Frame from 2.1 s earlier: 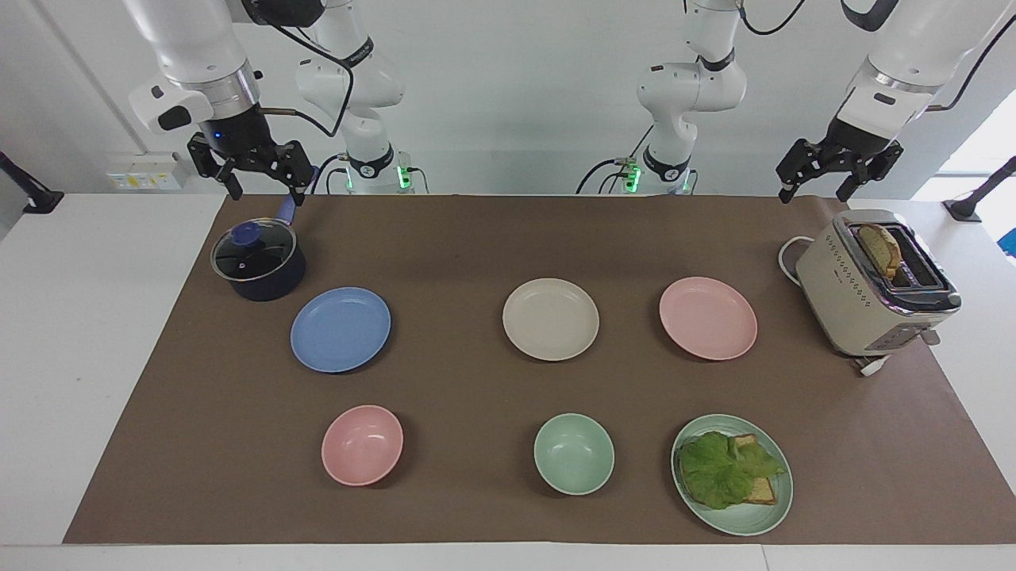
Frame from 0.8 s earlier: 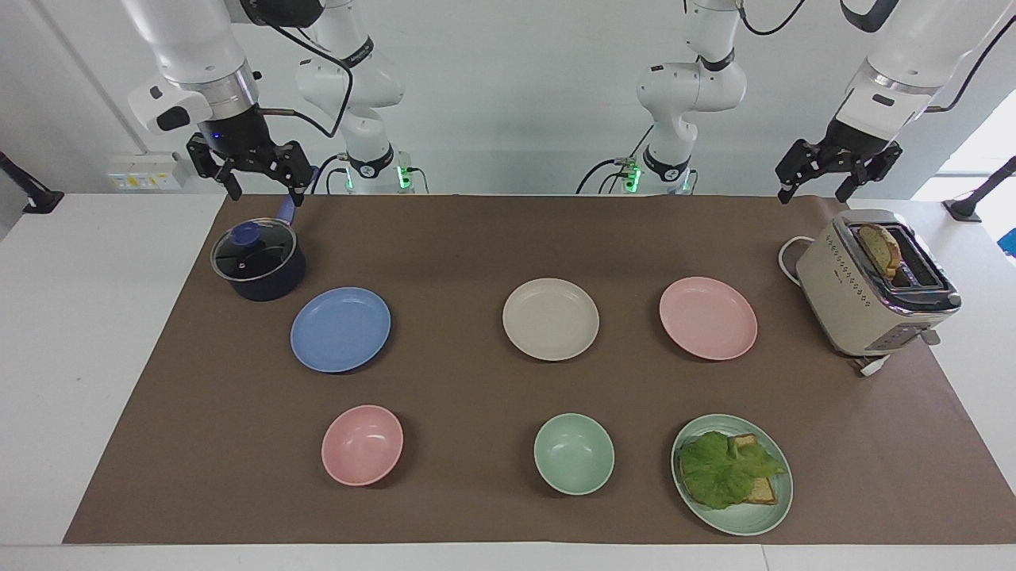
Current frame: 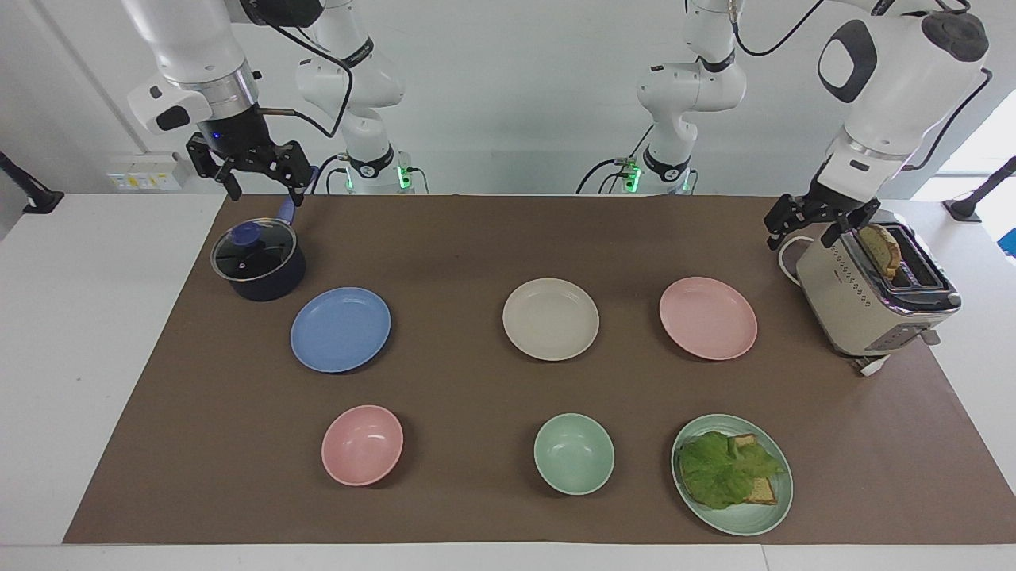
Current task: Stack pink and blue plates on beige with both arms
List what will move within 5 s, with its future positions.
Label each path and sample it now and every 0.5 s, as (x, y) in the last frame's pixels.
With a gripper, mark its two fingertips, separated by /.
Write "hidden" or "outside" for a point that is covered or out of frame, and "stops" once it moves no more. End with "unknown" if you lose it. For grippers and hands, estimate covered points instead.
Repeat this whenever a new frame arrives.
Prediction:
pink plate: (708, 317) (708, 317) (708, 317) (708, 317) (709, 318) (714, 319) (696, 306) (607, 308) (561, 322) (555, 319) (551, 318)
robot's left gripper: (775, 246)/(824, 244) (765, 298)/(808, 296) (733, 313)/(773, 312) (730, 315)/(769, 316) (743, 318)/(752, 318) (765, 313)/(767, 313) (753, 296)/(755, 296) (644, 299)/(646, 299) (604, 311)/(606, 311) (596, 310)/(598, 310) (589, 311)/(617, 311)

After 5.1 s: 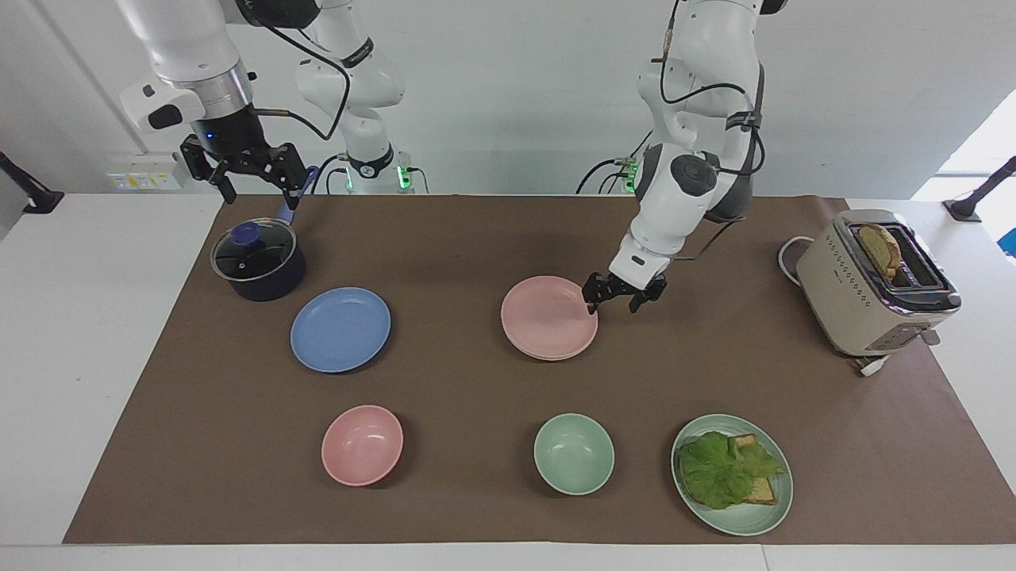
blue plate: (340, 328) (340, 328) (340, 328) (340, 328) (340, 328) (340, 328) (340, 328) (340, 331) (363, 323) (401, 306) (466, 303)
robot's left gripper: (592, 310)/(629, 309) (673, 299)/(715, 294) (731, 258)/(779, 258) (774, 211)/(824, 213) (776, 194)/(829, 196) stops
robot's right gripper: (234, 199)/(292, 205) (233, 199)/(291, 205) (224, 207)/(282, 214) (220, 251)/(274, 257) (238, 301)/(286, 305) (261, 322)/(305, 325) (277, 331)/(306, 332) (292, 332)/(294, 332) (291, 319)/(294, 319) (347, 301)/(349, 301) (411, 298)/(413, 298)

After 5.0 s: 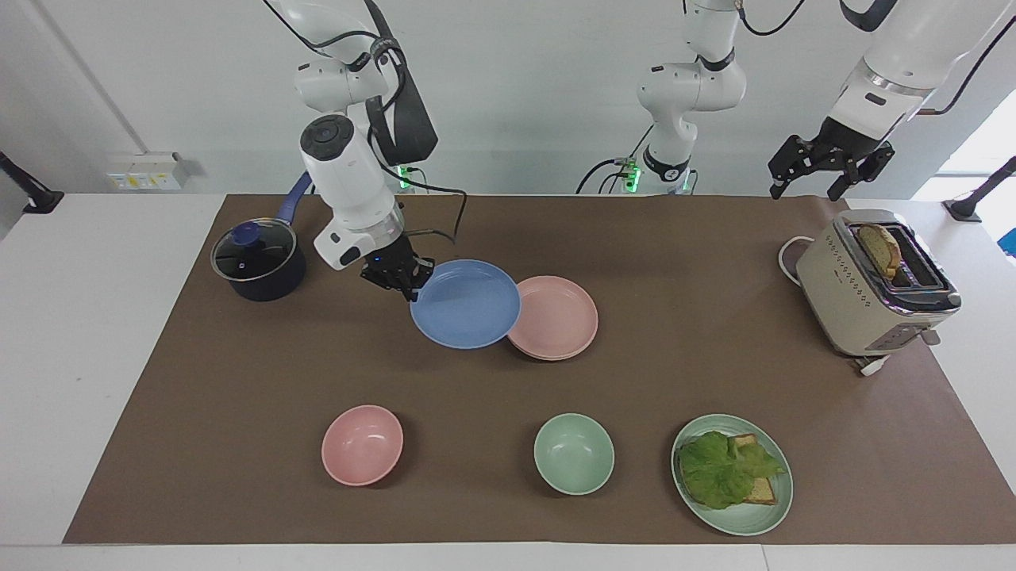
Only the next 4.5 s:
blue plate: (465, 303) (513, 306) (537, 306) (544, 310) stops
robot's right gripper: (410, 298)/(413, 298) (462, 302)/(464, 301) (494, 301)/(496, 301) (495, 306)/(497, 306) (498, 308)/(500, 308) (499, 307)/(503, 307) (477, 306)/(515, 304) (346, 277)/(392, 284) (257, 215)/(308, 225) (239, 200)/(294, 209)

